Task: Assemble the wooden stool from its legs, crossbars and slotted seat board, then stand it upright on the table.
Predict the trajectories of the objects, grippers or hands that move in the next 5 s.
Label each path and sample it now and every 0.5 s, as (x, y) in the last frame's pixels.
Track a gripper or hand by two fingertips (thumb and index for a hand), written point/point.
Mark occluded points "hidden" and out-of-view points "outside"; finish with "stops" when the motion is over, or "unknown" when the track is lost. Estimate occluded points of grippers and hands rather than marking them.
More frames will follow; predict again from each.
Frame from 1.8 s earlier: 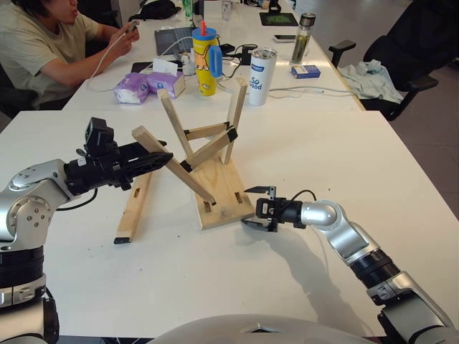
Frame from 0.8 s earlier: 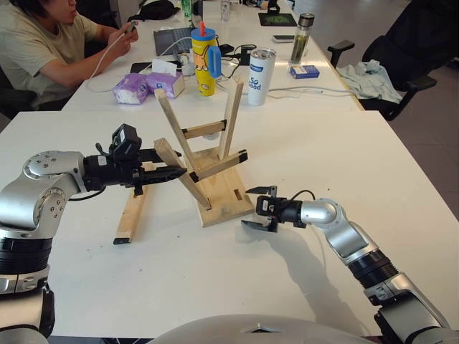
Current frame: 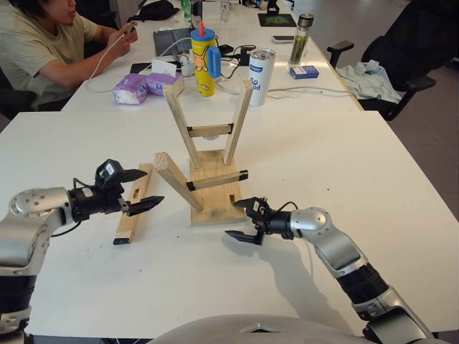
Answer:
wooden leg with crossbar: (189, 181) (184, 182) (179, 183) stops
slotted wooden leg: (134, 203) (135, 202) (135, 201) (116, 133) (173, 54) (295, 78) (294, 161) (289, 187) (293, 179) (286, 171) (265, 172)
black smartphone: (131, 27) (130, 28) (130, 29) (130, 28) (129, 26) (127, 26) (131, 26) (131, 26) (131, 26) (133, 28) (134, 38)
left gripper: (148, 173)/(164, 197) (139, 188)/(155, 203) (130, 202)/(147, 209) (107, 158)/(127, 157) (156, 88)/(186, 88) (257, 104)/(290, 113) (248, 188)/(265, 204) (246, 204)/(260, 222) (235, 211)/(250, 232) (220, 220)/(235, 242) (215, 222)/(229, 246)
right gripper: (233, 204)/(224, 231) (228, 207)/(219, 235) (224, 210)/(213, 238) (227, 209)/(214, 236) (257, 189)/(244, 210) (295, 163)/(295, 174) (304, 147)/(332, 153) (302, 148)/(325, 150) (303, 148)/(313, 152) (294, 145)/(296, 152) (269, 147)/(268, 159)
hand on the left: (125, 31)/(131, 34) (125, 32)/(131, 35) (125, 32)/(131, 35) (125, 31)/(131, 34) (123, 30)/(129, 33) (122, 30)/(128, 33) (125, 29)/(131, 32) (125, 29)/(131, 32) (125, 29)/(131, 32) (130, 31)/(134, 34) (134, 42)/(138, 44)
hand on the right: (130, 24)/(136, 29) (130, 25)/(135, 30) (129, 26)/(135, 31) (129, 25)/(135, 30) (128, 23)/(134, 28) (126, 23)/(132, 28) (130, 23)/(136, 28) (130, 23)/(136, 28) (130, 23)/(136, 28) (133, 24)/(139, 29) (139, 35)/(144, 39)

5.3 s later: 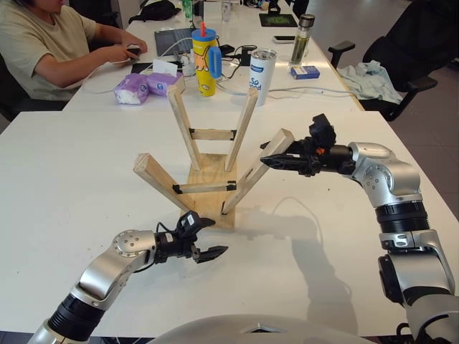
wooden stool seat with attached legs: (210, 166) (207, 167) (204, 168) (202, 166) (202, 164) (201, 164) (201, 162) (203, 157) (204, 153) stops
wooden leg with crossbar: (176, 183) (171, 183) (167, 183) (162, 177) (162, 174) (160, 174) (162, 172) (168, 169) (173, 167) (176, 165) (176, 165)
slotted wooden leg: (257, 171) (245, 175) (233, 179) (226, 177) (224, 175) (223, 174) (225, 171) (231, 164) (237, 158) (241, 154) (241, 154)
black smartphone: (133, 51) (129, 58) (126, 65) (126, 65) (127, 66) (126, 66) (126, 64) (126, 59) (126, 55) stops
left gripper: (215, 222)/(229, 247) (216, 222)/(229, 246) (216, 221)/(230, 245) (202, 200)/(219, 227) (188, 131)/(209, 161) (197, 133)/(209, 160) (194, 139)/(210, 166) (198, 162)/(216, 186) (201, 184)/(222, 206) (204, 197)/(225, 217) (204, 195)/(225, 214)
right gripper: (260, 146)/(260, 159) (244, 153)/(239, 169) (228, 159)/(219, 178) (219, 158)/(211, 178) (218, 157)/(211, 175) (217, 156)/(214, 174) (222, 152)/(217, 171) (236, 143)/(226, 165) (250, 134)/(236, 159) (260, 111)/(242, 133) (263, 66)/(243, 77)
hand on the left: (131, 57)/(138, 57) (105, 37)/(106, 35) (79, 16)/(74, 13) (61, 15)/(54, 11) (54, 15)/(47, 10) (46, 12)/(39, 7) (50, 12)/(43, 8) (81, 29)/(79, 26) (112, 46)/(115, 45) (131, 56)/(137, 57) (131, 57)/(137, 57)
hand on the right: (139, 47)/(145, 51) (139, 49)/(145, 53) (139, 50)/(145, 54) (141, 50)/(146, 54) (141, 49)/(146, 53) (138, 49)/(143, 53) (137, 47)/(143, 51) (135, 44)/(141, 47) (133, 41)/(139, 43) stops

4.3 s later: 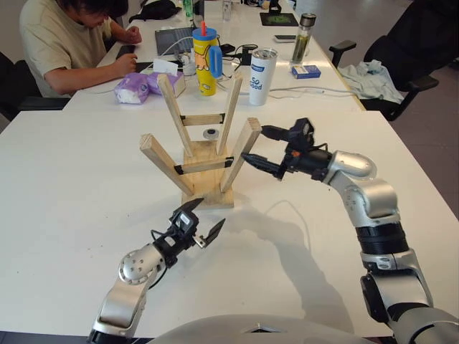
wooden stool seat with attached legs: (205, 150) (205, 150) (205, 150) (204, 150) (203, 149) (203, 149) (203, 150) (203, 150) (207, 150) (210, 154) (226, 167)
wooden leg with crossbar: (176, 165) (176, 165) (176, 165) (176, 165) (175, 164) (174, 164) (173, 163) (172, 163) (176, 161) (172, 161) (172, 156)
slotted wooden leg: (241, 154) (241, 154) (240, 154) (240, 153) (239, 153) (238, 154) (236, 155) (234, 156) (237, 157) (232, 162) (207, 179)
left gripper: (204, 198)/(225, 219) (204, 196)/(225, 215) (205, 194)/(225, 212) (204, 192)/(224, 208) (200, 189)/(221, 203) (174, 178)/(200, 189) (133, 163)/(168, 167) (92, 147)/(135, 146) (93, 157)/(137, 155) (137, 192)/(161, 205) (165, 206)/(180, 228)
right gripper: (259, 128)/(241, 155) (262, 84)/(242, 99) (265, 40)/(244, 43) (269, 29)/(247, 27) (276, 70)/(255, 68) (283, 99)/(261, 98) (291, 119)/(266, 121) (299, 140)/(271, 144) (287, 150)/(261, 158) (251, 135)/(231, 150) (216, 139)/(202, 158)

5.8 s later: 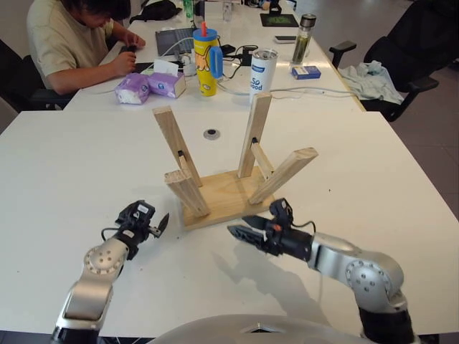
wooden stool seat with attached legs: (242, 179) (241, 179) (239, 178) (237, 166) (238, 159) (245, 157) (246, 156) (248, 151) (242, 127) (181, 96) (176, 98)
wooden leg with crossbar: (176, 150) (176, 150) (179, 146) (182, 138) (185, 149) (188, 173) (189, 176) (191, 169) (194, 149) (161, 148) (162, 153)
slotted wooden leg: (186, 193) (186, 193) (179, 186) (174, 146) (183, 130) (188, 142) (189, 143) (190, 137) (184, 120) (137, 125) (136, 131)
left gripper: (134, 204)/(169, 213) (152, 209)/(181, 220) (145, 202)/(178, 214) (143, 190)/(171, 202) (153, 171)/(178, 185) (174, 188)/(190, 210) (192, 192)/(207, 210) (207, 183)/(223, 192) (192, 140)/(207, 139) (114, 91)/(118, 81) (125, 121)/(120, 106)
right gripper: (242, 218)/(227, 227) (318, 195)/(292, 199) (290, 193)/(273, 205) (290, 187)/(275, 197) (301, 164)/(282, 168) (295, 168)/(276, 170) (294, 172)/(275, 173) (298, 174)/(279, 175) (309, 180)/(290, 178) (306, 180)/(288, 177) (304, 180)/(286, 177)
hand on the right: (131, 44)/(140, 48) (130, 42)/(138, 47) (130, 41)/(137, 44) (130, 40)/(137, 44) (131, 39)/(138, 43) (131, 39)/(138, 43) (130, 39)/(137, 43) (129, 40)/(136, 44) (124, 45)/(132, 48) stops

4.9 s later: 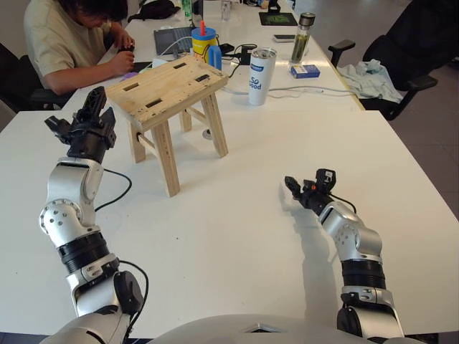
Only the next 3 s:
wooden stool seat with attached legs: (176, 98) (176, 98) (171, 91) (161, 81) (157, 79) stops
wooden leg with crossbar: (162, 153) (162, 153) (146, 135) (131, 116) (127, 113) stops
slotted wooden leg: (136, 131) (136, 131) (134, 115) (140, 94) (139, 91) stops
left gripper: (110, 107)/(102, 87) (183, 178)/(195, 183) (171, 149)/(182, 161) (61, 108)/(87, 119) (68, 100)/(97, 107) (104, 99)/(135, 102) (140, 98)/(173, 96)
right gripper: (304, 180)/(285, 176) (305, 181)/(286, 178) (296, 177)/(277, 176) (278, 173)/(259, 174) (278, 153)/(258, 155) (284, 129)/(260, 132) (289, 106)/(263, 108)
hand on the right: (120, 46)/(128, 48) (128, 40)/(135, 44) (127, 39)/(134, 43) (132, 38)/(139, 41) (132, 38)/(138, 41) (130, 38)/(136, 42) (129, 39)/(135, 42)

